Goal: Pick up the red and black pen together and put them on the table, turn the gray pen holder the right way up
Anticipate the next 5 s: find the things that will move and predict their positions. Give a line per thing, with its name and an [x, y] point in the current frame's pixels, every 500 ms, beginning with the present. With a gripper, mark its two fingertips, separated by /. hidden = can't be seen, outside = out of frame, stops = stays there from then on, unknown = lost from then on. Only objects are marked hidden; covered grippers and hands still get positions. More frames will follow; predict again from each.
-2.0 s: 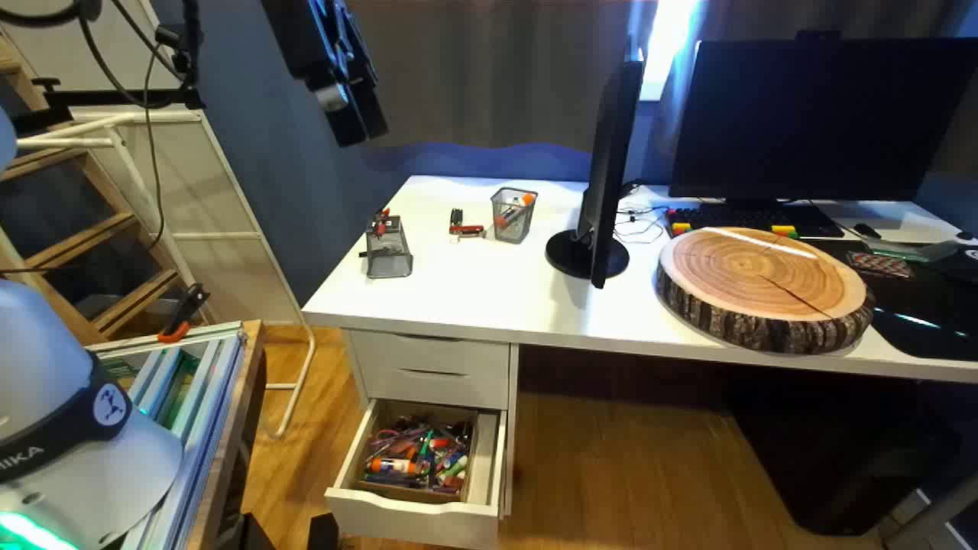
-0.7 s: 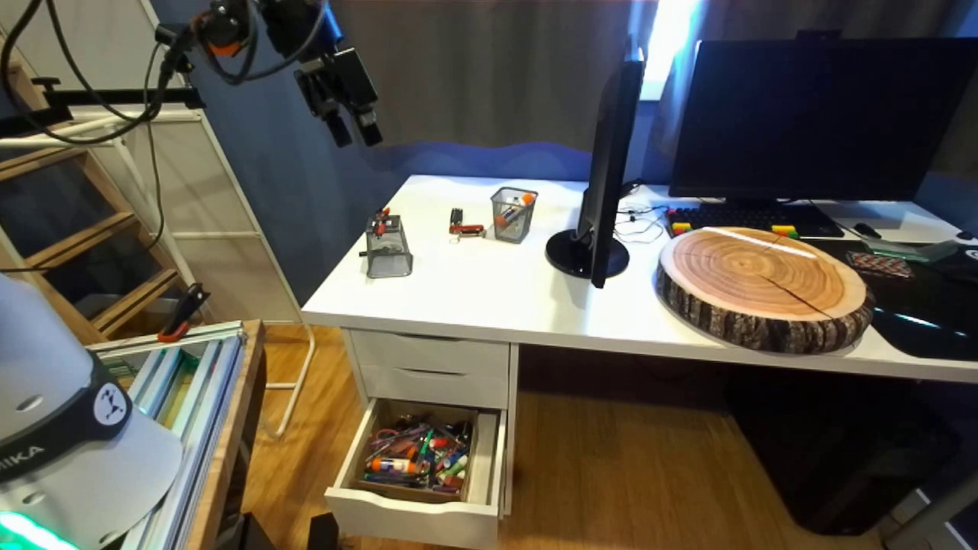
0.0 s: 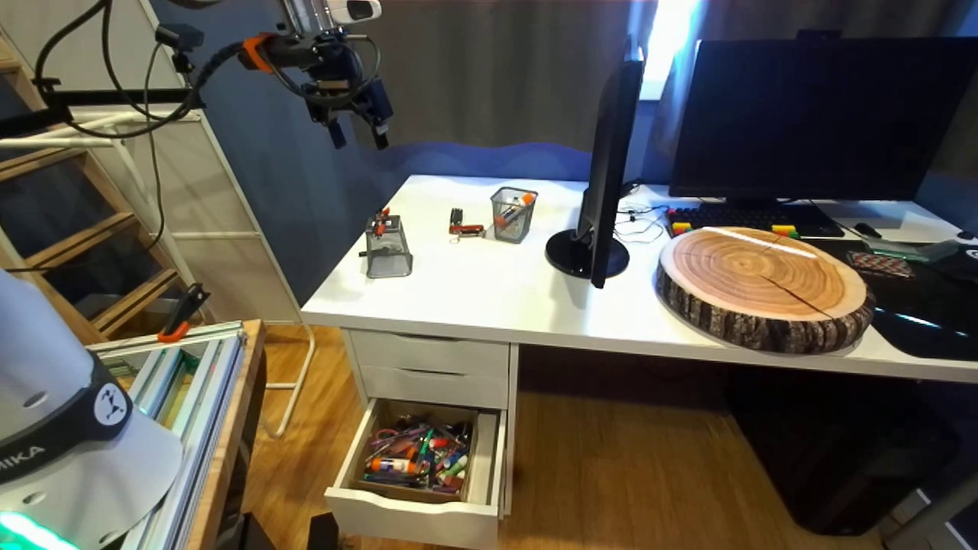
gripper: [384, 147]/[345, 146] [379, 145]/[338, 145] [367, 159]/[320, 161] [371, 177]/[325, 179] [379, 187]/[334, 190] [385, 192]/[342, 197] [391, 200]/[353, 205] [398, 208]/[364, 213] [395, 215]/[369, 218] [389, 219]/[376, 220] [386, 218]/[379, 219]

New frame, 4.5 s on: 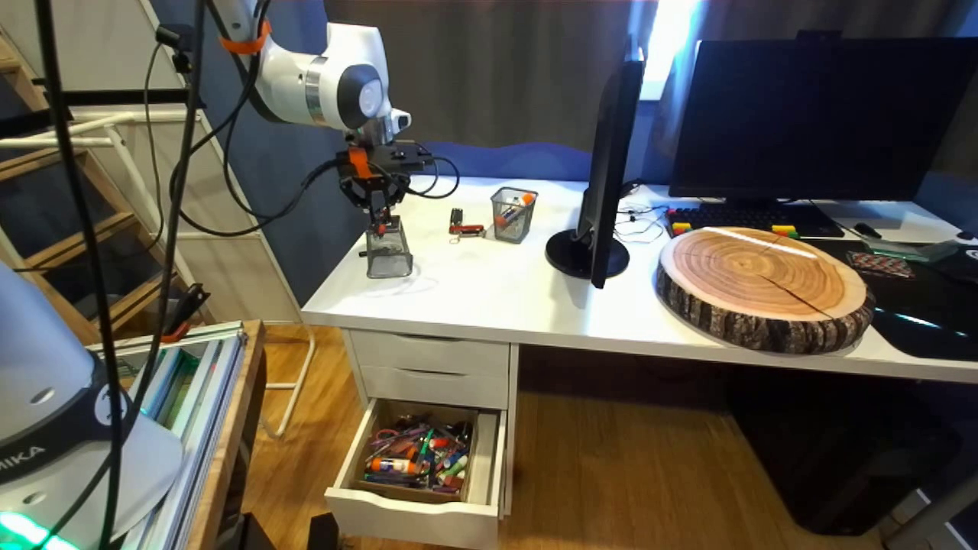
red pen: [382, 222] [383, 222] [385, 222] [404, 210] [422, 200] [427, 197] [440, 205] [484, 239] [490, 270] [494, 282] [496, 285]
black pen: [377, 222] [379, 221] [380, 220] [400, 208] [417, 198] [423, 196] [435, 203] [479, 237] [485, 267] [490, 279] [489, 282]
gripper: [389, 218]/[375, 220] [386, 218]/[379, 219] [387, 218]/[380, 219] [395, 211]/[388, 211] [433, 192]/[427, 193] [432, 194]/[425, 195] [441, 200]/[434, 201] [493, 235]/[486, 236] [494, 266]/[487, 265] [500, 276]/[493, 275] [511, 277]/[494, 275]

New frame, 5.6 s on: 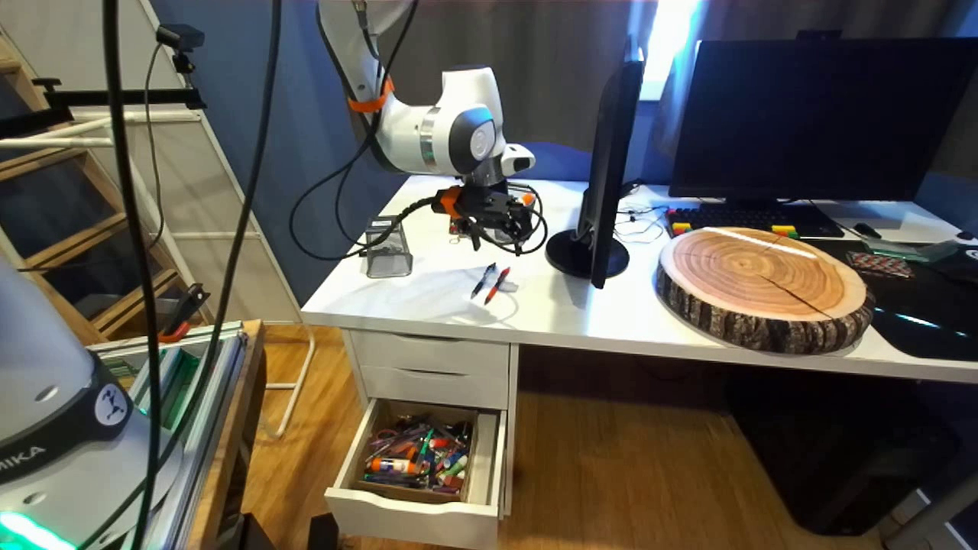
gripper: [518, 253]/[480, 248] [476, 244]/[440, 233] [474, 245]/[439, 233] [448, 238]/[422, 218] [435, 244]/[417, 220] [427, 244]/[412, 221] [418, 247]/[406, 222] [413, 243]/[405, 217] [406, 244]/[401, 220] stops

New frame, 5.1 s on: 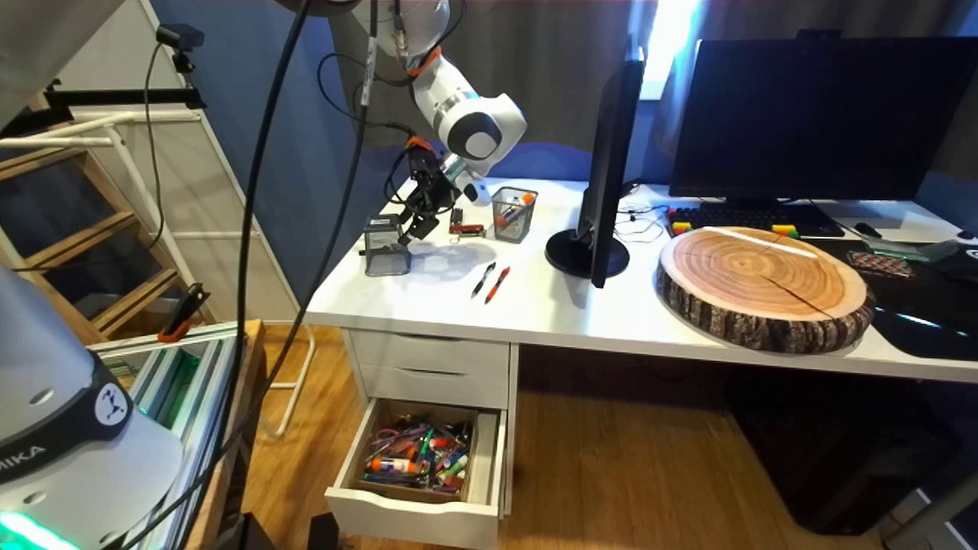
gray mesh pen holder: [387, 247] [397, 242] [400, 240] [403, 246] [410, 246] [417, 246] [420, 247] [423, 248] [425, 250] [425, 256] [425, 261]
gripper: [403, 244]/[401, 226] [410, 237]/[410, 219] [409, 231]/[413, 216] [409, 231]/[416, 219] [412, 230]/[422, 220] [418, 229]/[430, 219] [423, 228]/[435, 219] [425, 228]/[437, 220] [420, 228]/[432, 220] [414, 233]/[426, 225] [409, 240]/[420, 231]

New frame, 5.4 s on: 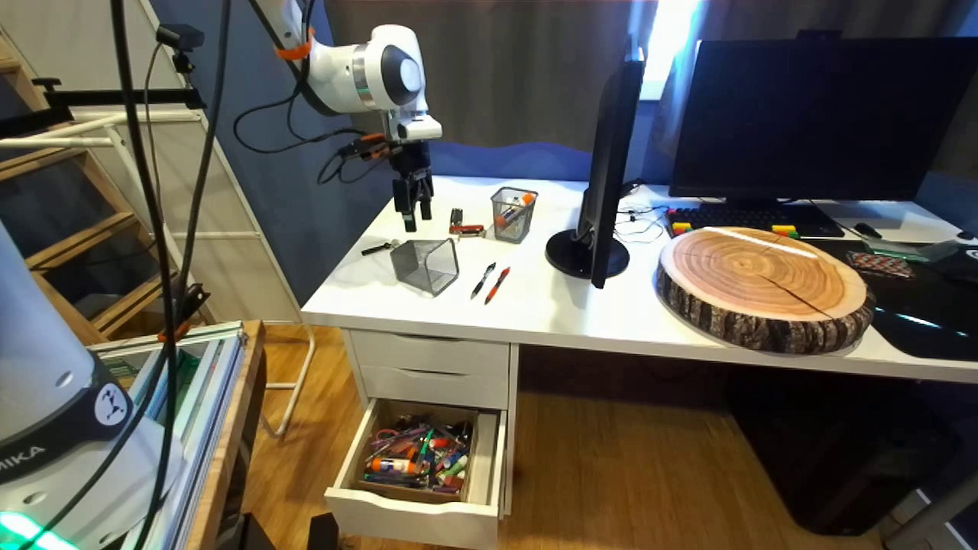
gray mesh pen holder: [425, 266] [425, 266] [425, 266] [425, 266] [425, 266] [425, 266] [425, 266] [425, 266] [424, 265] [414, 260] [403, 246]
gripper: [414, 231]/[428, 219] [427, 223]/[437, 209] [437, 231]/[454, 217] [439, 244]/[464, 232] [419, 257]/[444, 243] [412, 265]/[440, 250] [413, 270]/[445, 257] [405, 277]/[438, 265] [406, 274]/[422, 268] [407, 263]/[410, 262] [394, 242]/[396, 240]

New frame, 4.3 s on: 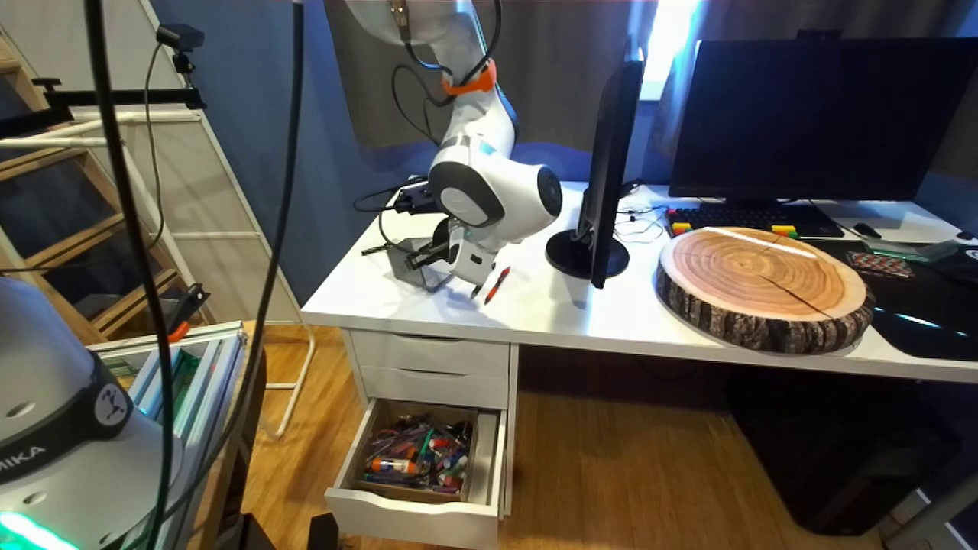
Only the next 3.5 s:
gray mesh pen holder: [420, 264] [403, 251] [403, 237] [422, 242] [428, 248] [415, 255] stops
gripper: [408, 268]/[413, 266] [398, 251]/[400, 249] [401, 234]/[403, 232] [420, 237]/[422, 235] [422, 245]/[423, 242] [425, 239]/[429, 226] [424, 211]/[430, 187] [420, 176]/[427, 156]

